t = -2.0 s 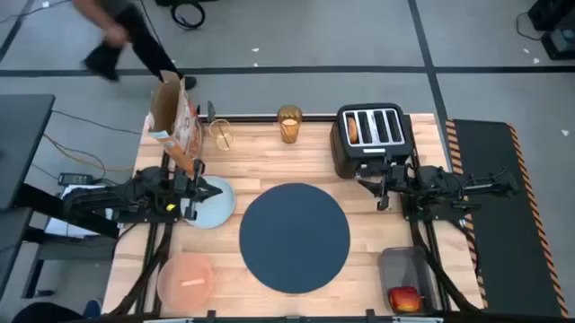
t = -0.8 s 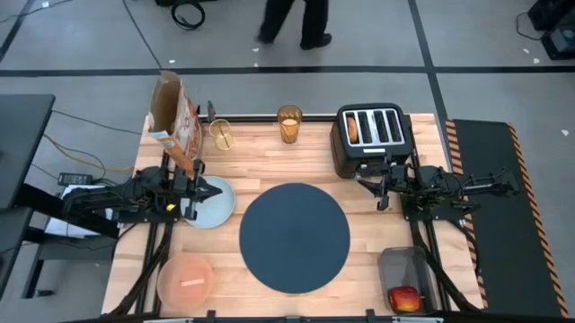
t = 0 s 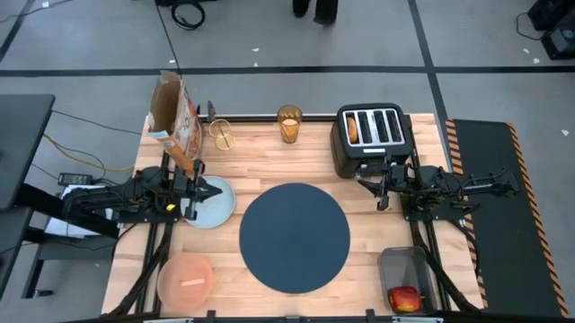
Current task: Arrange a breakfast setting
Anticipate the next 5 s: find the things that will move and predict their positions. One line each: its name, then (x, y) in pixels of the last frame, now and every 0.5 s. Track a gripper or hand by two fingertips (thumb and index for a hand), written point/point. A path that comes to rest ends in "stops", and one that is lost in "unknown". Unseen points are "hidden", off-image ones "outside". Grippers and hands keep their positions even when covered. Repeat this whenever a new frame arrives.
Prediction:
round dark blue placemat: (295, 238) (295, 238) (295, 238) (295, 238) (295, 238) (295, 238) (295, 238) (295, 237) (295, 236) (295, 233) (294, 218)
right gripper: (358, 180)/(358, 182) (358, 180)/(358, 182) (363, 170)/(363, 172) (358, 173)/(359, 180) (338, 194)/(344, 209) (314, 220)/(320, 237) (289, 246)/(296, 265) (292, 239)/(298, 256) (294, 233)/(299, 248) (296, 225)/(300, 238) (294, 209)/(297, 223)

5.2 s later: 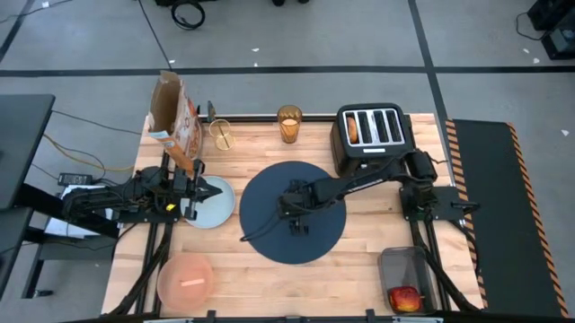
right gripper: (293, 203)/(296, 217) (288, 174)/(289, 195) (284, 149)/(285, 175) (289, 138)/(290, 163) (293, 125)/(291, 143) (290, 114)/(285, 128) stops
hand on the right: outside outside outside outside outside outside (326, 321)/(320, 306) (324, 320)/(318, 295) (325, 319)/(319, 292) (326, 320)/(321, 295) (326, 321)/(322, 301)

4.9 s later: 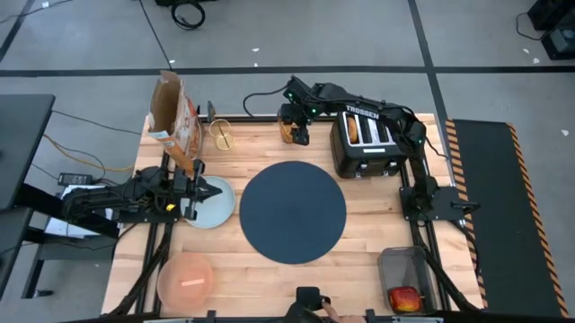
amber drinking glass: (289, 124) (289, 124) (289, 124) (290, 122) (293, 121) (303, 135) (314, 162) (320, 181) (319, 177) stops
right gripper: (291, 115)/(284, 127) (291, 116)/(284, 127) (290, 119)/(286, 127) (290, 120)/(287, 125) (293, 120)/(290, 125) (303, 133)/(301, 137) (314, 160)/(313, 165) (319, 180)/(319, 184) (318, 176)/(318, 180) stops

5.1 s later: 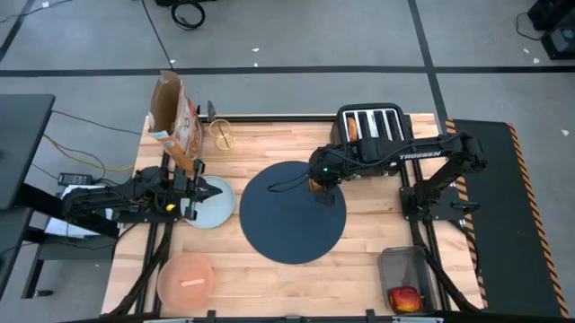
amber drinking glass: (319, 174) (319, 169) stops
right gripper: (318, 173)/(318, 178) (319, 168)/(319, 172) (317, 160)/(317, 164) (319, 162)/(319, 169) (319, 160)/(321, 173) (318, 158)/(321, 173) (318, 157)/(320, 173) (317, 157)/(320, 173) (315, 157)/(318, 174) (310, 158)/(314, 177) (305, 159)/(310, 180)

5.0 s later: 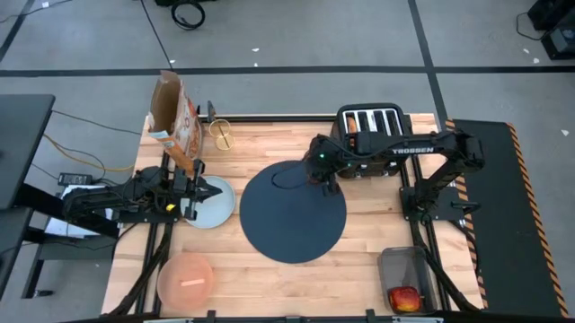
translucent pink bowl: (185, 282) (185, 282) (185, 282) (185, 282) (185, 282) (185, 282) (192, 275) (224, 241) (254, 213) (278, 204) (292, 199)
left gripper: (222, 192)/(222, 190) (220, 190)/(220, 188) (229, 200)/(229, 198) (241, 214)/(241, 211) (234, 238)/(236, 234) (213, 271)/(218, 266) (201, 291)/(208, 286) (224, 263)/(229, 258) (246, 238)/(249, 234) (267, 227)/(269, 223) (279, 221)/(281, 217)
right gripper: (305, 159)/(310, 180) (304, 166)/(308, 189) (303, 178)/(305, 196) (301, 192)/(301, 201) (301, 192)/(301, 201) (297, 191)/(297, 200) (297, 196)/(297, 205) (311, 222)/(311, 231) (321, 243)/(321, 252) (319, 240)/(319, 249) (315, 237)/(315, 245)

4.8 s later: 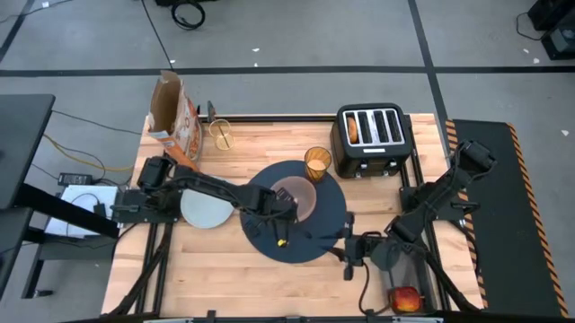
right gripper: (317, 238)/(317, 247) (311, 236)/(311, 242) (304, 233)/(304, 238) (301, 231)/(301, 234) stops

